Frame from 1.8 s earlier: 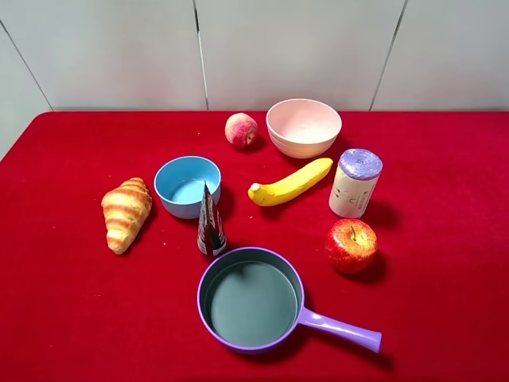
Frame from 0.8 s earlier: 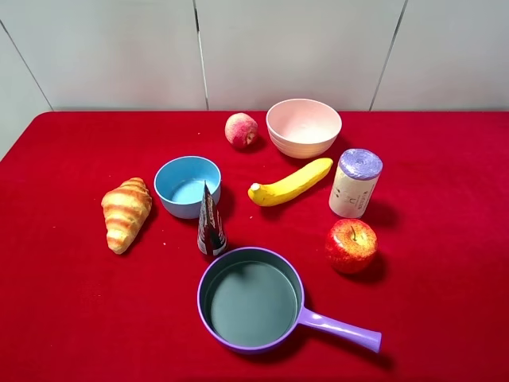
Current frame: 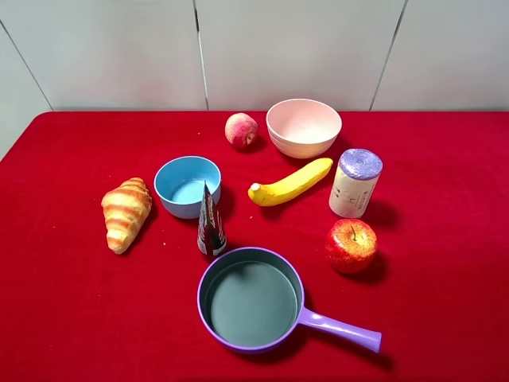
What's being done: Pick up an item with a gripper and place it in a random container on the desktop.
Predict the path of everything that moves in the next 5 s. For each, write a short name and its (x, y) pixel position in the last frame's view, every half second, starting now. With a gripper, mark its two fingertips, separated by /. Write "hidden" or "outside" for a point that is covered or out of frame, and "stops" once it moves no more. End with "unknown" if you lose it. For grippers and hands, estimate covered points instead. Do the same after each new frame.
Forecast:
black robot gripper: outside outside outside outside (74, 215)/(17, 160) (130, 209)/(80, 150) (219, 221)/(175, 151) (291, 252)/(253, 170) (336, 280)/(309, 197) (348, 283)/(323, 210) (351, 281)/(328, 216)

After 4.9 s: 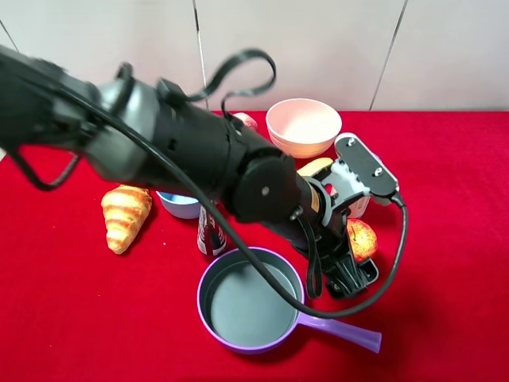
red apple: (351, 246) (351, 246) (351, 246) (352, 247) (354, 247) (352, 249) (360, 238) (371, 202) (346, 140) (311, 90) (304, 87)
black robot gripper: (350, 281)/(328, 216) (355, 280)/(332, 219) (359, 279)/(336, 221) (360, 275)/(340, 224) (359, 271)/(343, 228) (358, 272)/(342, 229) (366, 262)/(349, 216) (380, 222)/(360, 175) (358, 155)/(336, 114) (320, 106)/(300, 72) (310, 108)/(296, 76)

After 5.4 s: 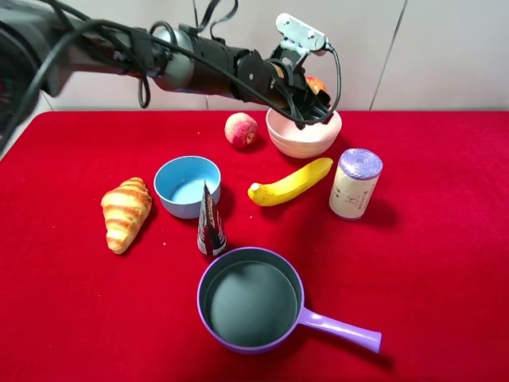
red apple: (307, 97) (300, 108) (297, 111) (297, 111) (306, 120) stops
black robot gripper: (313, 118)/(301, 88) (307, 129)/(294, 100) (304, 132)/(291, 103) (304, 131)/(291, 103) (307, 135)/(288, 96) (308, 132)/(289, 92) (310, 126)/(290, 85) (317, 106)/(293, 61) (311, 77)/(282, 27) (271, 75)/(242, 18) (204, 122)/(169, 68)

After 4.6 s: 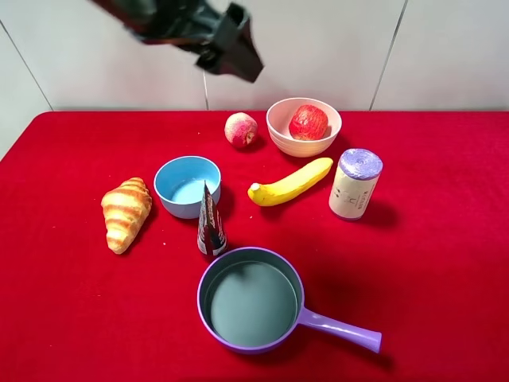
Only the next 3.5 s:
black robot gripper: (256, 78)/(227, 19) (183, 139)/(146, 86) (92, 235)/(65, 186) (18, 314)/(0, 267) outside outside outside outside

